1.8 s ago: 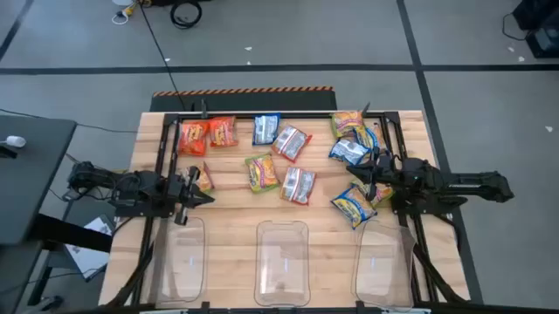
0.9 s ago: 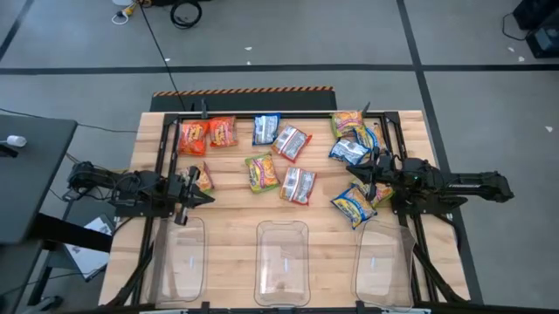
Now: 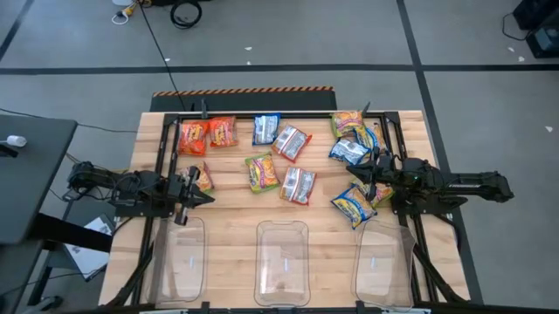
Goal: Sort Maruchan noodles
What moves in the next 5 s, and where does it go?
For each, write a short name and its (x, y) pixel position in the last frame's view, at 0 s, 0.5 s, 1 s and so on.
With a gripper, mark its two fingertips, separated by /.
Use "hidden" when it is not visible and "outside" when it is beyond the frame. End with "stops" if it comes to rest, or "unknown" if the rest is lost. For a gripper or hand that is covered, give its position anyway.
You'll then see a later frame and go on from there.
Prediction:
green and pink Maruchan noodle packet: (197, 181) (197, 181) (197, 181) (197, 181) (200, 182) (209, 183) (218, 185) (221, 185) (223, 184) (227, 177) (207, 199)
robot's left gripper: (215, 200)/(215, 201) (219, 200)/(219, 201) (214, 179)/(215, 180) (212, 179)/(218, 179) (185, 174)/(195, 174) (218, 182)/(226, 183) (201, 177)/(212, 179) (205, 181)/(215, 179) (214, 182)/(219, 182) (225, 163)/(226, 164) (210, 192)/(211, 193)

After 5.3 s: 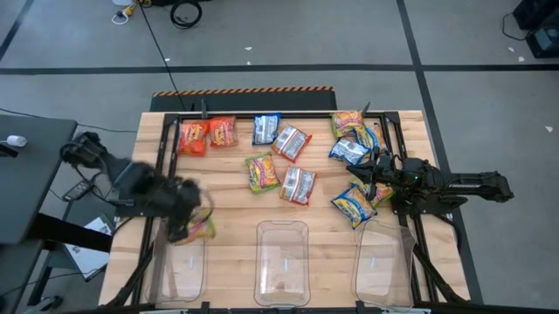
green and pink Maruchan noodle packet: (192, 227) (177, 253) (178, 264) (183, 246) (181, 233) (180, 228) stops
robot's left gripper: (189, 218)/(189, 220) (174, 244)/(173, 246) (173, 261)/(174, 263) (177, 238)/(177, 239) (181, 224)/(181, 225) (181, 223)/(182, 226) (176, 222)/(178, 229) (171, 226)/(174, 238) (213, 193)/(222, 201) (243, 181)/(253, 182) (243, 176)/(253, 171)
robot's right gripper: (346, 167)/(346, 167) (347, 164)/(347, 163) (356, 150)/(356, 150) (343, 156)/(343, 155) (313, 174)/(313, 174) (305, 183)/(305, 182) (305, 181)/(306, 178) (305, 179)/(305, 174) (306, 171)/(307, 166) (322, 162)/(321, 158) (317, 169)/(318, 163)

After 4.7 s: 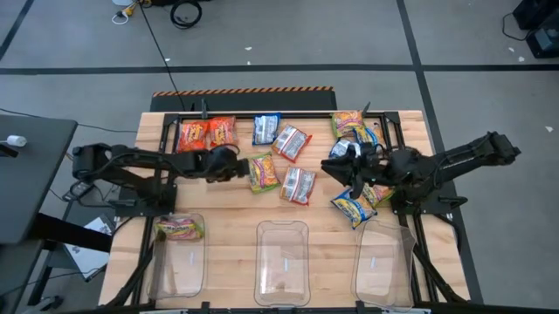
green and pink Maruchan noodle packet: (262, 173) (262, 173) (265, 172) (268, 170) (238, 198) (200, 234) (179, 251) (182, 243) stops
robot's left gripper: (237, 174)/(249, 171) (249, 176)/(258, 171) (257, 174)/(261, 173) (264, 166)/(265, 167) (233, 208)/(234, 209) (178, 253)/(178, 254) (172, 235)/(172, 236) (175, 228)/(175, 230) (172, 222)/(172, 232) (193, 226)/(196, 242) (254, 217)/(257, 236)
robot's right gripper: (320, 167)/(320, 163) (316, 168)/(317, 162) (316, 161)/(317, 155) (316, 159)/(317, 153) (315, 163)/(317, 155) (285, 183)/(289, 174) (275, 205)/(281, 196) (278, 200)/(284, 191) (277, 199)/(284, 190) (271, 206)/(276, 197) (329, 180)/(336, 174)

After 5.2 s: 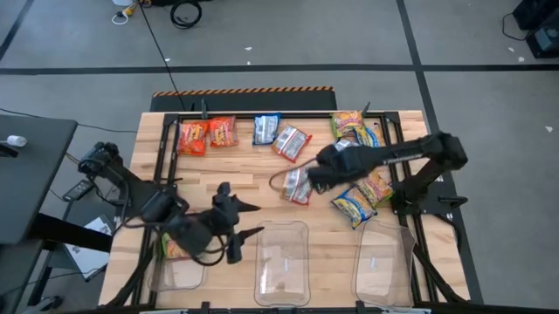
green and pink Maruchan noodle packet: (348, 125) (348, 125) (348, 125) (348, 125) (349, 126) (350, 128) (342, 128) (323, 129) (303, 130) (294, 130) (289, 131)
robot's left gripper: (261, 208)/(265, 227) (260, 182)/(268, 196) (261, 157)/(270, 170) (244, 118)/(252, 132) (240, 102)/(246, 116) (241, 109)/(246, 123) (246, 118)/(251, 131) (260, 140)/(265, 152) (280, 160)/(289, 174) (279, 141)/(292, 153) (281, 132)/(293, 145)
robot's right gripper: (330, 171)/(338, 166) (337, 138)/(349, 132) (342, 126)/(352, 123) (338, 135)/(345, 131) (330, 134)/(341, 135) (335, 134)/(345, 136) (338, 136)/(340, 136) (328, 114)/(329, 115) (300, 127)/(300, 128) (291, 134)/(292, 134) (285, 135)/(286, 135)

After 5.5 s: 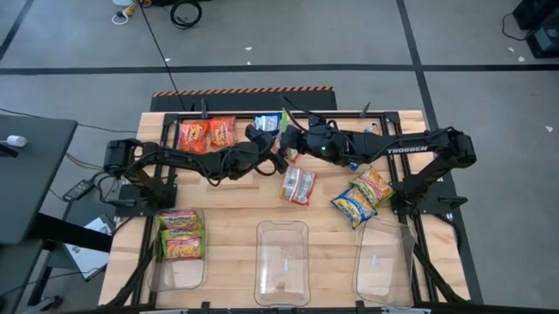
green and pink Maruchan noodle packet: (283, 131) (251, 171) (218, 211) (186, 251) (182, 264) (181, 271) stops
robot's left gripper: (281, 130)/(291, 140) (279, 133)/(283, 138) (246, 179)/(246, 185) (182, 254)/(180, 260) (179, 264)/(176, 269) (179, 271)/(173, 282) (182, 240)/(180, 251) (173, 228)/(180, 234) (181, 229)/(188, 235) (182, 234)/(182, 235) (169, 262)/(170, 263)
robot's right gripper: (282, 134)/(283, 135) (286, 125)/(291, 126) (309, 123)/(316, 117) (288, 161)/(295, 151) (269, 201)/(275, 191) (270, 196)/(278, 186) (266, 179)/(274, 170) (270, 189)/(278, 179) stops

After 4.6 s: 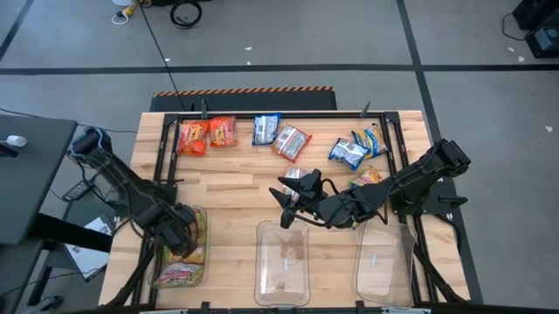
green and pink Maruchan noodle packet: (184, 250) (184, 249) (184, 249) (184, 249) (184, 249) (183, 251) (182, 265) (182, 269) stops
green and pink Maruchan noodle packet: (181, 273) (181, 273) (181, 273) (181, 273) (181, 273) (181, 273) (181, 276) (181, 280) stops
clear plastic container: (179, 247) (179, 247) (179, 247) (179, 247) (179, 247) (179, 247) (179, 248) (180, 253) (180, 256) stops
robot's left gripper: (181, 241)/(181, 241) (170, 264)/(170, 264) (183, 238)/(185, 241) (193, 229)/(195, 239) (190, 229)/(190, 237) (185, 242)/(185, 243) (176, 268)/(176, 268) (182, 275)/(182, 276) (184, 282)/(184, 283) (182, 282)/(180, 290) (187, 276)/(186, 280)

